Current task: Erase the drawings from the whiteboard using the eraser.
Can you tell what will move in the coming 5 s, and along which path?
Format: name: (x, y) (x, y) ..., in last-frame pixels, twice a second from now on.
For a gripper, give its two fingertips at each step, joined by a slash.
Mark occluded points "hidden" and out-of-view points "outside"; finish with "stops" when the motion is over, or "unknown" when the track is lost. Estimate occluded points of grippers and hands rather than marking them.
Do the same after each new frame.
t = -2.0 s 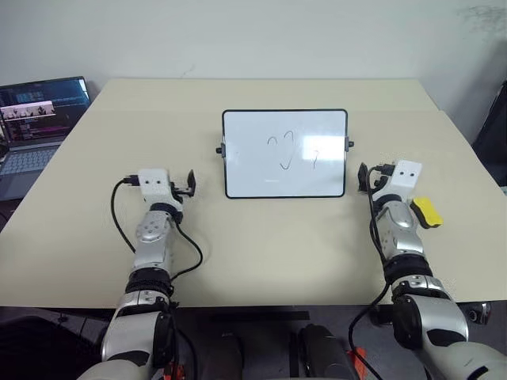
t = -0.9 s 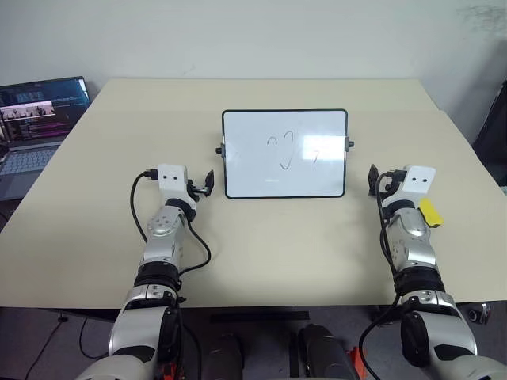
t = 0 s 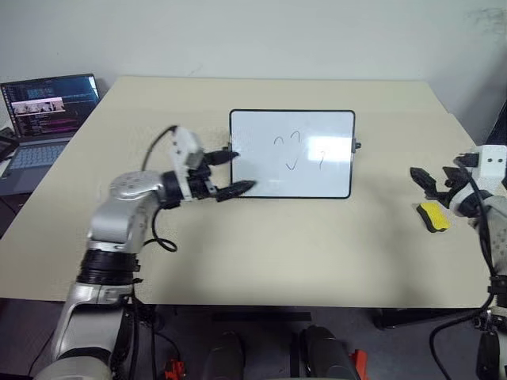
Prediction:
yellow and black eraser: (433, 217) (433, 217) (433, 217) (434, 217) (429, 209) (398, 172) (360, 137) (329, 130) (299, 124) (299, 122) (287, 131)
left gripper: (257, 182)/(240, 154) (314, 219)/(306, 187) (325, 222)/(318, 188) (320, 224)/(313, 191) (309, 221)/(300, 188) (275, 197)/(260, 169) (246, 179)/(226, 154) stops
right gripper: (410, 169)/(444, 167) (429, 176)/(466, 173) (425, 211)/(455, 210) (427, 215)/(447, 211) (423, 210)/(436, 204) (391, 175)/(404, 168) (354, 142)/(368, 133) (323, 136)/(337, 127) (292, 129)/(306, 120) (292, 128)/(306, 118) (281, 137)/(295, 127)

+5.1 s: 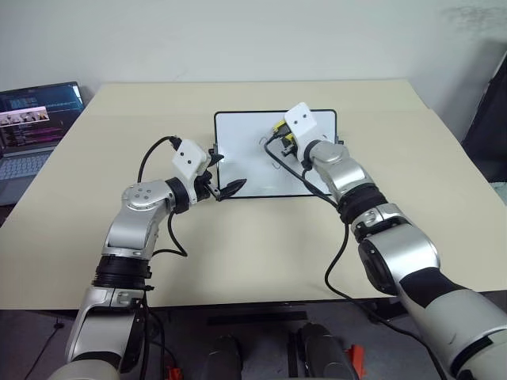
yellow and black eraser: (285, 133) (276, 134) (286, 131) (330, 139) (359, 171) (358, 165) (353, 153) (345, 143) (330, 148) (295, 149) (290, 147)
left gripper: (247, 180)/(224, 156) (247, 180)/(224, 156) (245, 181)/(223, 156) (237, 187)/(218, 159) (223, 193)/(206, 164) (222, 191)/(204, 163) (223, 183)/(203, 155) (229, 176)/(208, 148) (238, 177)/(217, 149) (249, 185)/(230, 158) (243, 187)/(224, 160)
right gripper: (279, 139)/(292, 128) (270, 140)/(284, 129) (280, 137)/(294, 126) (326, 149)/(337, 133) (354, 180)/(366, 163) (353, 174)/(365, 157) (349, 162)/(360, 146) (340, 152)/(353, 136) (325, 157)/(338, 141) (290, 157)/(304, 145) (284, 154)/(298, 142)

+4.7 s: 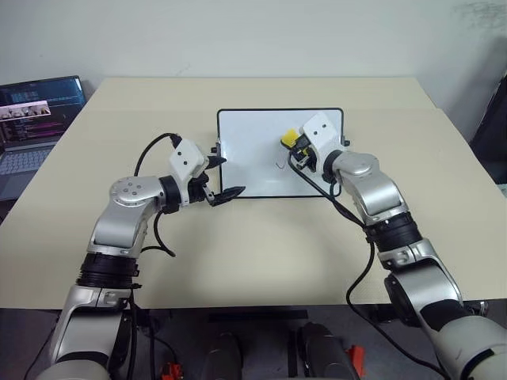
yellow and black eraser: (295, 144) (286, 149) (258, 187) (269, 175) (280, 162) (293, 166) (311, 160) (339, 149) (360, 155) (370, 154) (365, 149)
left gripper: (246, 187)/(227, 160) (242, 188)/(223, 161) (242, 188)/(223, 161) (242, 187)/(223, 160) (243, 186)/(224, 159) (238, 183)/(219, 155) (232, 178)/(214, 149) (225, 174)/(206, 144) (224, 175)/(205, 145) (223, 177)/(205, 146) (229, 177)/(212, 147)
right gripper: (290, 151)/(303, 139) (280, 155)/(294, 144) (253, 193)/(266, 182) (264, 181)/(277, 170) (274, 169)/(288, 158) (288, 173)/(301, 161) (307, 167)/(319, 154) (336, 158)/(348, 143) (357, 164)/(369, 149) (366, 162)/(379, 147) (360, 158)/(373, 143)

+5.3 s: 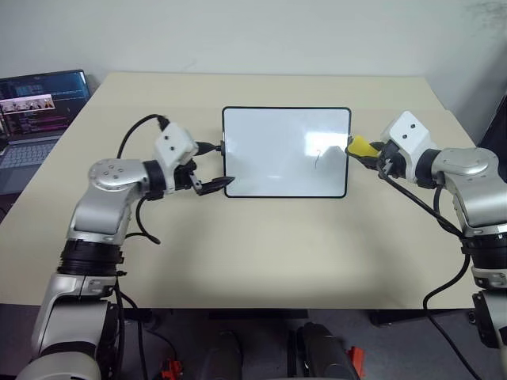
yellow and black eraser: (363, 150) (356, 140) (346, 132) (321, 155) (313, 179) (321, 156) (306, 164) (316, 174) (375, 174) (419, 197) (427, 206)
left gripper: (235, 177)/(218, 147) (245, 178)/(230, 145) (248, 179)/(233, 146) (245, 187)/(231, 154) (245, 187)/(230, 154) (245, 186)/(230, 154) (245, 186)/(230, 153) (253, 188)/(239, 155) (292, 205)/(282, 171) (325, 226)/(318, 191) (332, 230)/(324, 196)
right gripper: (358, 159)/(371, 144) (351, 149)/(365, 135) (341, 140)/(355, 128) (316, 162)/(329, 151) (309, 186)/(321, 174) (316, 163)/(328, 152) (300, 170)/(313, 159) (311, 179)/(323, 168) (370, 180)/(383, 169) (413, 201)/(426, 193) (414, 204)/(440, 199)

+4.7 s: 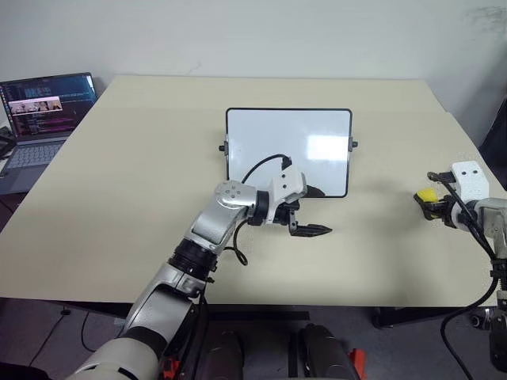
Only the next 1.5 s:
left gripper: (333, 230)/(326, 196) (331, 230)/(323, 196) (288, 157)/(266, 127) (190, 140)/(152, 131)
right gripper: (422, 207)/(436, 199) (408, 203)/(442, 199) (389, 162)/(425, 156) (356, 158)/(394, 154)

